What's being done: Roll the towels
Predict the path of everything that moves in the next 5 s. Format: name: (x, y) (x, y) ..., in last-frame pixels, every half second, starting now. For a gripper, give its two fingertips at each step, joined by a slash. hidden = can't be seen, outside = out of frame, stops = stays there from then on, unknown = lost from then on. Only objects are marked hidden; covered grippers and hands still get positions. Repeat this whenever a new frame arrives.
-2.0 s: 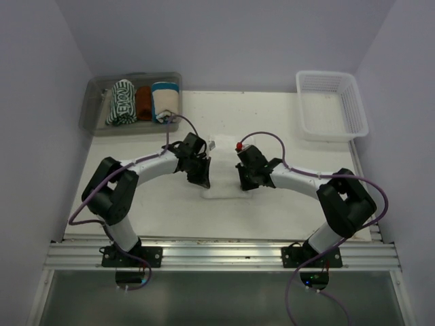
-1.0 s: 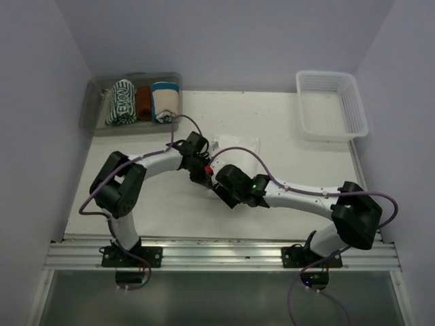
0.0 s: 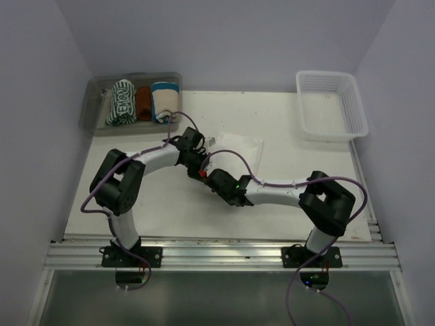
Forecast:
white towel: (234, 167) (228, 182) (225, 186) (225, 187) (225, 186) (226, 186) (226, 186) (226, 187) (226, 189) (226, 193) (227, 194)
robot's left gripper: (210, 182)/(210, 182) (187, 158)/(200, 158) (176, 189)/(192, 183) (183, 195)/(196, 188) (193, 190)/(193, 190) (194, 188)/(194, 188) (194, 188)/(195, 188) (193, 188)/(197, 187) (187, 181)/(199, 176) (180, 188)/(193, 184) (182, 194)/(191, 191)
robot's right gripper: (232, 193)/(232, 193) (220, 205)/(220, 205) (210, 210)/(211, 210) (210, 211)/(210, 210) (210, 210)/(216, 208) (208, 213)/(215, 204) (212, 214)/(217, 205) (214, 209)/(214, 209) (215, 211)/(215, 211) (211, 214)/(212, 213) (210, 213)/(211, 213)

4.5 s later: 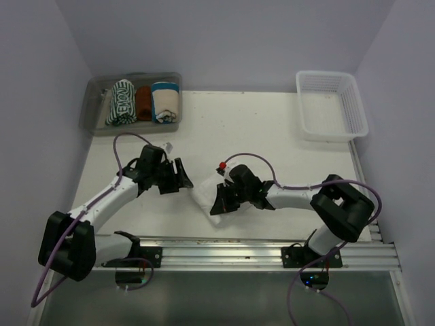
robot's left gripper: (179, 189)/(192, 185) (182, 194)/(192, 191) (191, 191)/(201, 188) (195, 192)/(204, 189) (196, 192)/(204, 189) (196, 192)/(205, 189) (195, 191)/(205, 188) (192, 179)/(204, 177) (189, 189)/(205, 185) (196, 193)/(204, 191) (199, 191)/(203, 190)
robot's right gripper: (211, 213)/(212, 213) (210, 213)/(211, 213) (211, 213)/(211, 213) (220, 210)/(228, 208) (208, 213)/(217, 205) (212, 217)/(221, 207) (218, 215)/(222, 211) (215, 215)/(217, 213) (212, 216)/(213, 215) (212, 217)/(213, 216) (210, 219)/(222, 209)

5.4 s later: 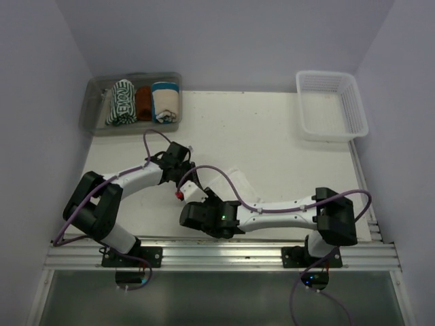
robot's left gripper: (199, 192)/(203, 191) (199, 192)/(203, 191) (192, 194)/(207, 189) (190, 187)/(207, 182) (194, 191)/(211, 186) (206, 190)/(206, 190) (202, 192)/(203, 192) (202, 192)/(203, 192) (200, 193)/(206, 191) (189, 185)/(208, 178) (196, 190)/(212, 184)
robot's right gripper: (203, 216)/(215, 203) (209, 215)/(214, 208) (218, 211)/(219, 210) (218, 206)/(219, 205) (217, 206)/(217, 206) (215, 205)/(226, 202) (203, 208)/(216, 198) (208, 218)/(216, 207) (213, 214)/(213, 213) (219, 207)/(220, 206) (219, 206)/(219, 206)

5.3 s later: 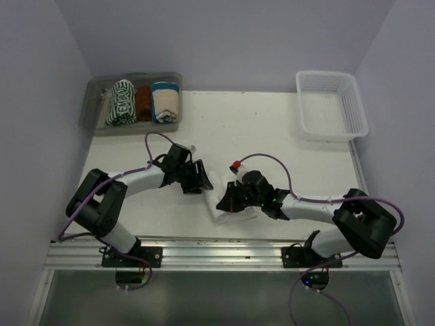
white towel: (230, 196) (226, 196) (220, 197) (220, 197) (222, 197) (226, 198) (228, 199) (225, 202) (218, 203) (211, 204) (212, 204)
robot's left gripper: (202, 191)/(212, 188) (203, 189)/(203, 188) (196, 194)/(196, 194) (196, 194)/(196, 194) (191, 194)/(203, 187) (190, 192)/(205, 184) (197, 190)/(211, 183) (204, 189)/(204, 189) (187, 197)/(187, 196) stops
robot's right gripper: (217, 207)/(218, 207) (211, 204)/(225, 199) (198, 214)/(213, 201) (202, 213)/(207, 208) (217, 212)/(217, 212) (220, 210)/(220, 210) (219, 210)/(219, 210) (212, 210)/(215, 209) (195, 214)/(208, 204) (196, 224)/(207, 208) (200, 220)/(202, 216)

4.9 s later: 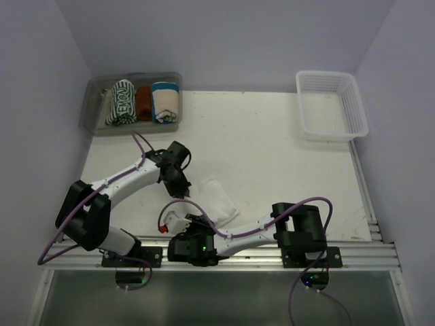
white towel: (211, 204) (213, 203) (215, 202) (219, 202) (220, 202) (220, 201) (219, 200) (218, 200) (219, 199) stops
robot's left gripper: (187, 197)/(188, 197) (184, 199)/(201, 189) (187, 195)/(204, 185) (188, 195)/(204, 187) (194, 194)/(207, 188) (202, 190)/(210, 186) (202, 189)/(209, 186) (201, 190)/(208, 187) (197, 191)/(212, 185) (193, 185)/(210, 178) (195, 188)/(212, 182)
robot's right gripper: (199, 222)/(203, 214) (212, 210)/(213, 209) (208, 212)/(209, 211) (212, 209)/(213, 208) (216, 208)/(216, 208) (215, 207)/(217, 207) (216, 199)/(228, 193) (205, 215)/(217, 202) (216, 213)/(218, 211) (225, 213)/(225, 213) (223, 212)/(223, 212)

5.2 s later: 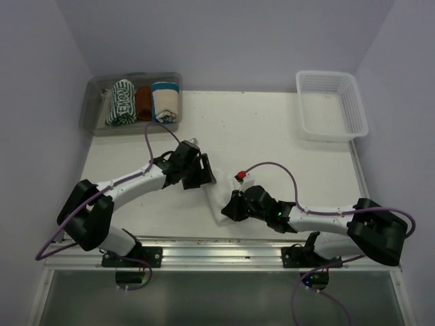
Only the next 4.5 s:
white towel: (222, 197) (224, 196) (224, 196) (219, 198) (219, 198) (214, 200) (203, 203) (195, 204) stops
robot's left gripper: (200, 185)/(215, 181) (216, 184)/(218, 183) (213, 185)/(213, 185) (211, 187)/(211, 187) (211, 188)/(211, 188) (184, 178)/(199, 167) (180, 185)/(197, 173) (172, 198)/(189, 188) (179, 207)/(192, 198) (180, 207)/(195, 196)
robot's right gripper: (223, 212)/(223, 211) (226, 211)/(226, 211) (226, 209)/(236, 204) (213, 214)/(227, 202) (220, 213)/(224, 208) (220, 210)/(220, 209) (203, 214)/(204, 214) (195, 212)/(195, 212) stops

